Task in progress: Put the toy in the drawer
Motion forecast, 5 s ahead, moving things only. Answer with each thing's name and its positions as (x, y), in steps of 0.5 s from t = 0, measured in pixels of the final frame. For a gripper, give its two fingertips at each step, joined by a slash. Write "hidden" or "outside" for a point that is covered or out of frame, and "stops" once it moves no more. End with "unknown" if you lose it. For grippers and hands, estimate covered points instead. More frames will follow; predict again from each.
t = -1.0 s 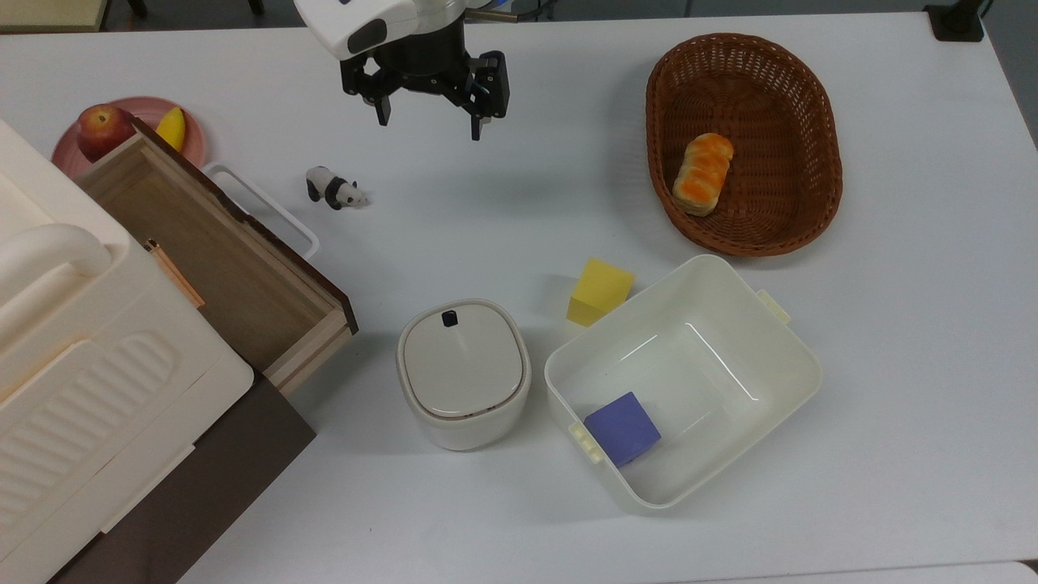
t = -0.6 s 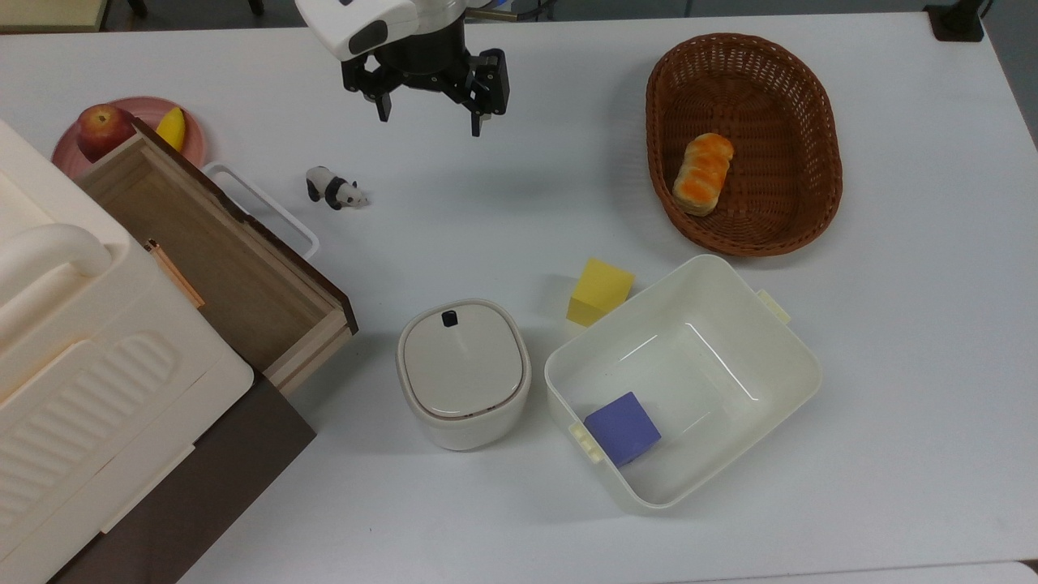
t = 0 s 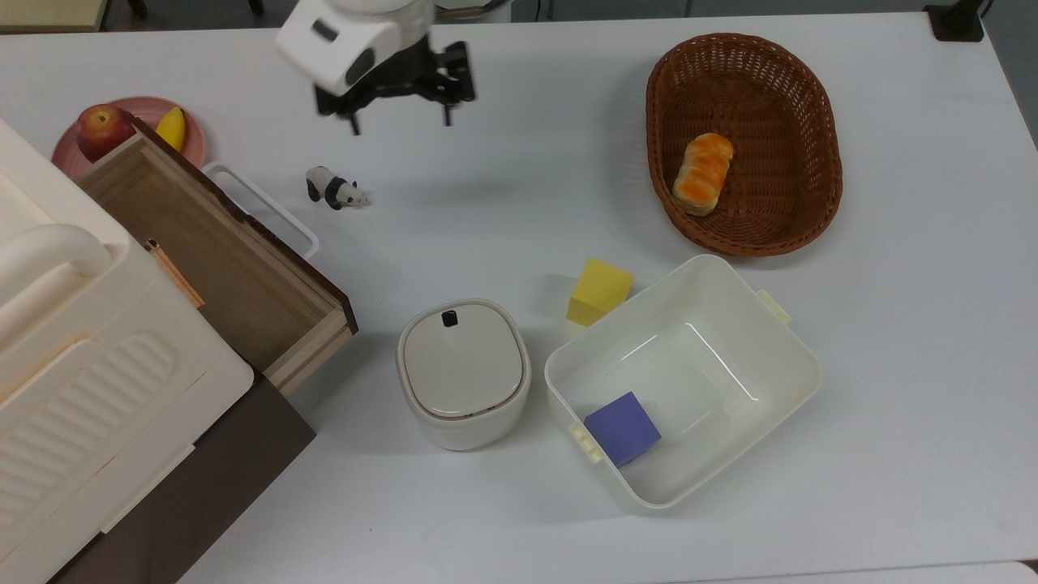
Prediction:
gripper: (359, 126)/(441, 118) (286, 184)/(347, 145) (291, 204)/(345, 166) (275, 186)/(328, 148) (287, 181)/(336, 141) (299, 180)/(344, 140) (310, 189)/(350, 149) (322, 193)/(350, 163) (318, 162)/(335, 146) (322, 146)/(347, 120) (334, 198)/(368, 154)

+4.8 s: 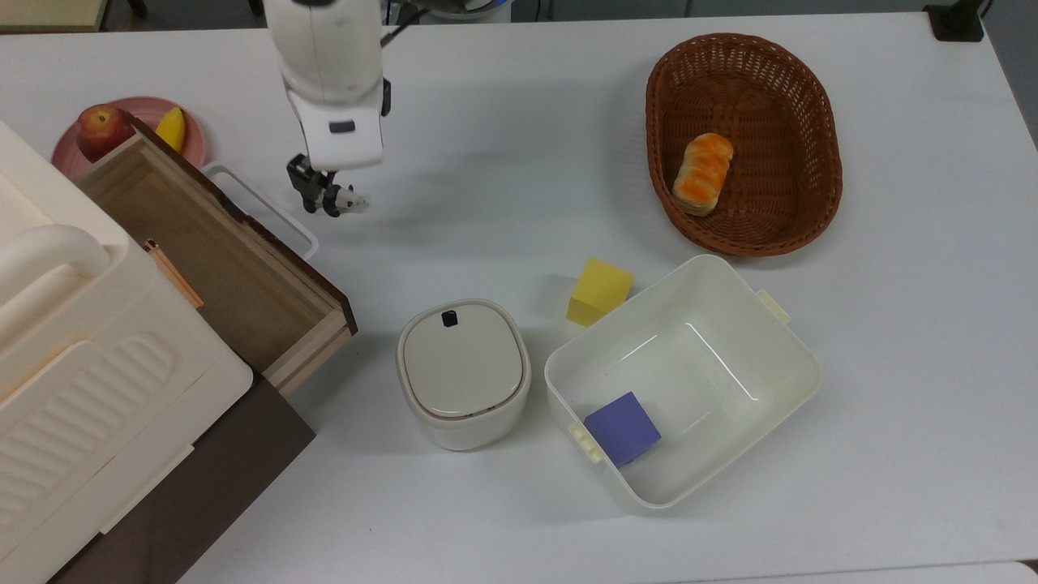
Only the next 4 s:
black and white panda toy: (332, 198) (332, 198) (335, 198) (353, 170) (315, 148) (236, 197) (190, 255) stops
gripper: (327, 190)/(366, 144) (338, 211)/(367, 170) (334, 214)/(348, 190) (344, 191)/(360, 168) (318, 161)/(342, 140) (202, 228)/(234, 212) (163, 250)/(203, 233) (185, 224)/(264, 201) (272, 122)/(363, 113)

